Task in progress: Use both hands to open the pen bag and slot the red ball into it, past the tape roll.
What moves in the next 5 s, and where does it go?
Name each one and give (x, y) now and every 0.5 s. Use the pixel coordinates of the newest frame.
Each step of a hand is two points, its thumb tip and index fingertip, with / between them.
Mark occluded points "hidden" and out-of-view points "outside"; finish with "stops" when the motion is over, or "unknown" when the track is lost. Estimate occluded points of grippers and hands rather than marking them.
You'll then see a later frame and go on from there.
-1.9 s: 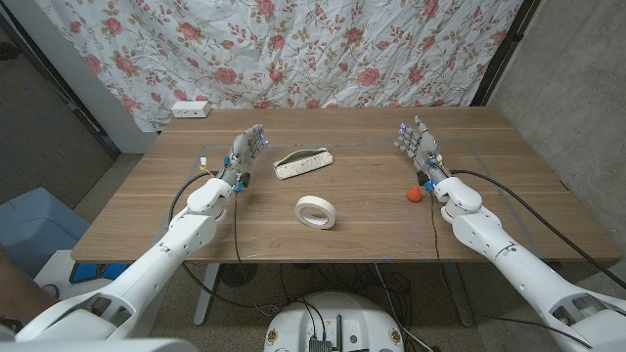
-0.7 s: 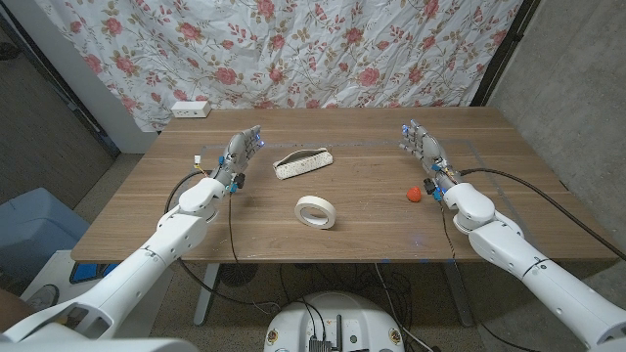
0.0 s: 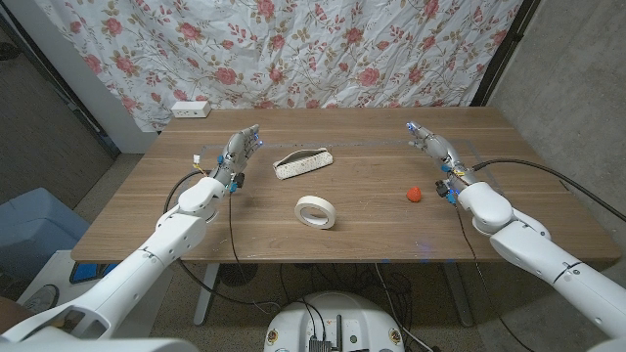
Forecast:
right robot hand: (410, 143)/(408, 125) (406, 138)/(408, 127) (404, 141)/(409, 130) (404, 153)/(412, 135) (406, 167)/(414, 142) (412, 177)/(414, 148) (420, 186)/(415, 157) (419, 193)/(416, 164) (420, 198)/(415, 169) (419, 203)/(413, 176) (418, 206)/(411, 183)

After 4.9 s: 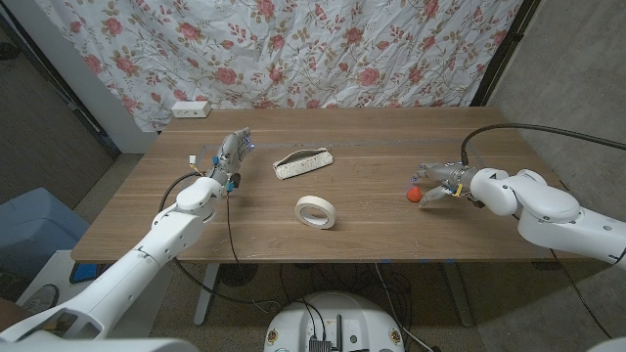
red ball: (414, 195) (414, 195) (414, 194) (414, 194) (413, 194) (413, 193) (413, 192) (413, 187) (412, 182) (410, 179) (408, 177)
left robot hand: (245, 136)/(248, 128) (245, 138)/(248, 130) (246, 139)/(250, 132) (246, 140)/(250, 133) (247, 141)/(251, 134) (247, 141)/(251, 135) (247, 140)/(251, 133) (255, 137)/(260, 130) (262, 135)/(267, 127) (268, 134)/(274, 129) (275, 134)/(279, 134)
right robot hand: (419, 206)/(412, 182) (417, 206)/(410, 186) (415, 205)/(409, 186) (414, 203)/(408, 187) (414, 203)/(410, 186) (414, 202)/(412, 185) (414, 199)/(412, 183) (413, 195)/(412, 178) (412, 190)/(411, 174) (410, 187)/(409, 171) (408, 185)/(407, 169)

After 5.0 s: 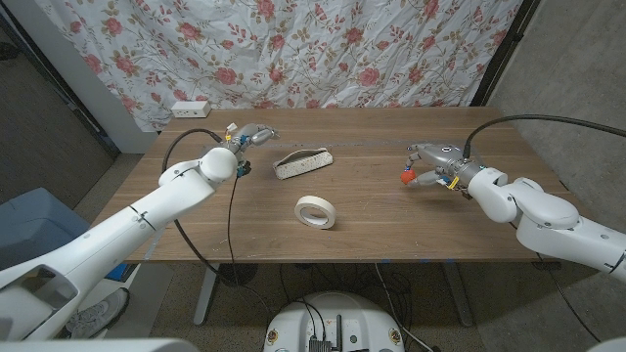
red ball: (408, 177) (407, 176) (406, 175) (405, 175) (403, 174) (402, 171) stops
left robot hand: (275, 134)/(279, 134) (281, 138)/(280, 137) (287, 140)/(283, 140) (291, 142)/(284, 142) (295, 144)/(284, 145) (299, 147)/(286, 147) (302, 151)/(288, 150) (304, 153)/(291, 151) (305, 154)/(292, 153) stops
right robot hand: (408, 185)/(407, 169) (407, 183)/(406, 168) (406, 182)/(405, 167) (405, 181)/(404, 167) (404, 181)/(403, 166) (402, 178)/(401, 163) stops

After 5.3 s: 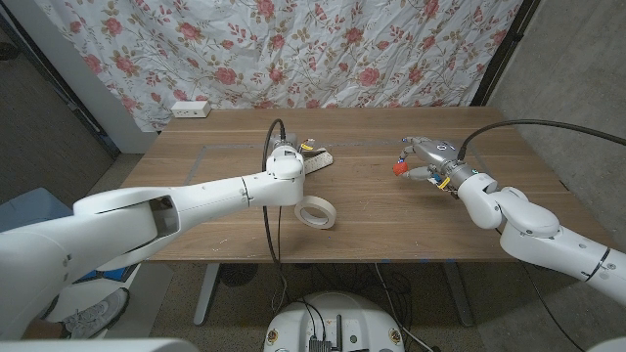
red ball: (400, 169) (401, 169) (401, 169) (399, 169) (397, 166) (389, 160) (380, 154) (369, 149) (359, 145) (350, 142) (341, 142)
right robot hand: (401, 175)/(400, 161) (401, 176)/(401, 161) (401, 176)/(401, 161) (400, 175)/(400, 161) (397, 172)/(397, 158) (389, 166)/(390, 152) (380, 160)/(381, 146) (369, 155)/(370, 141) (359, 151)/(360, 137) (350, 149)/(350, 135) (341, 148)/(341, 134)

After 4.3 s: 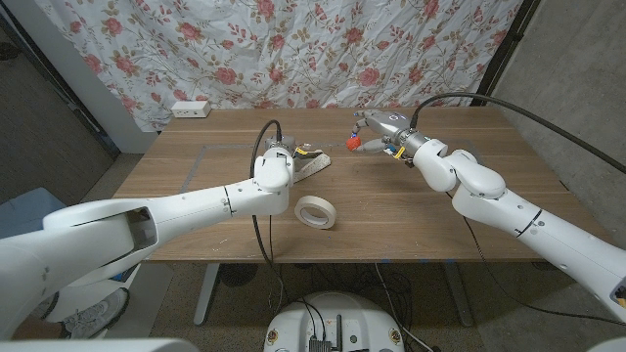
red ball: (353, 143) (345, 142) (336, 141) (329, 141) (324, 141) (317, 140) (314, 142) (311, 146) (308, 149) stops
right robot hand: (353, 150)/(353, 135) (345, 149)/(344, 134) (336, 148)/(335, 133) (330, 148)/(329, 133) (325, 147)/(323, 133) (318, 146)/(317, 132) (315, 149)/(314, 134) (312, 153)/(311, 138) (310, 155)/(308, 142) stops

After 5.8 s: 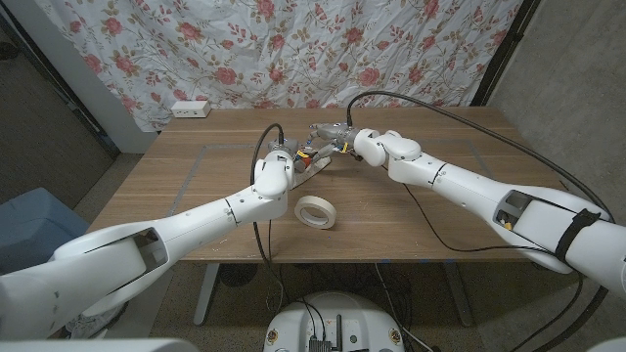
left robot hand: (297, 164)/(291, 160) (299, 163)/(290, 158) (300, 161)/(289, 155) (302, 159)/(289, 152) (303, 156)/(291, 148) (303, 152)/(293, 143) (302, 147)/(293, 139) (298, 145)/(288, 135) (292, 141)/(282, 131) (286, 136)/(277, 127) (280, 130)/(272, 123)
right robot hand: (312, 161)/(307, 144) (316, 159)/(311, 139) (321, 158)/(318, 138) (327, 158)/(325, 137) (334, 154)/(331, 134) (339, 149)/(336, 130) (342, 143)/(343, 125) (347, 137)/(351, 121) (358, 136)/(360, 119) (373, 137)/(371, 119) (387, 138)/(381, 119)

